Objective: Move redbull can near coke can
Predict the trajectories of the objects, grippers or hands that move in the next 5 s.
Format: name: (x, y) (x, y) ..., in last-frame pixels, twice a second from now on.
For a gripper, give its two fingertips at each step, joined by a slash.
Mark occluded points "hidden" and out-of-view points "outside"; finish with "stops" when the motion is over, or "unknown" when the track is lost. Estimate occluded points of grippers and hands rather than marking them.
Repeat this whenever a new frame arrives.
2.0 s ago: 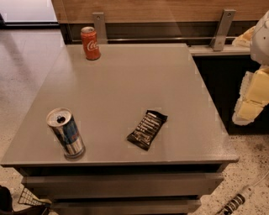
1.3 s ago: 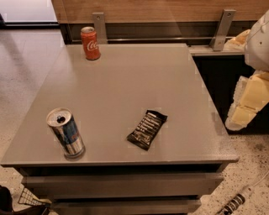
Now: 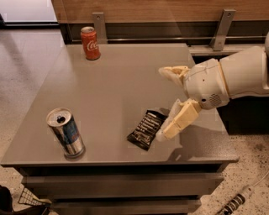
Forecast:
blue and silver Red Bull can: (66, 133) (66, 133) (66, 133) (66, 133) (66, 133) (66, 133) (66, 133) (64, 135) (62, 136) (63, 133) (67, 120)
robot gripper: (159, 138)/(160, 71) (147, 141)/(149, 73) (127, 148)/(132, 79) (106, 156)/(113, 87) (87, 166)/(95, 96) (68, 171)/(76, 99) (50, 167)/(58, 107) (48, 157)/(55, 113) (45, 146)/(53, 120) (46, 142)/(53, 116) (52, 127)/(58, 102)

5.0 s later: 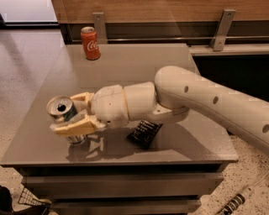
blue and silver Red Bull can: (67, 120) (87, 84) (105, 52) (109, 44) (113, 36) (117, 30) (122, 28) (120, 27) (117, 31) (115, 38) (112, 43)
robot gripper: (52, 127)/(58, 102) (72, 88)/(79, 66) (92, 52)/(98, 34) (96, 44)/(102, 28) (101, 35)/(107, 21) (105, 28)/(112, 16) (111, 24)/(118, 17) (109, 23)/(116, 17) (106, 28)/(113, 21) (104, 34)/(111, 28) (102, 40)/(109, 34)

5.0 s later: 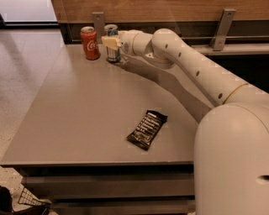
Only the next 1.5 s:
robot gripper: (102, 40)/(109, 34) (101, 40)/(108, 34) (100, 40)/(107, 34) (96, 42)/(110, 32)

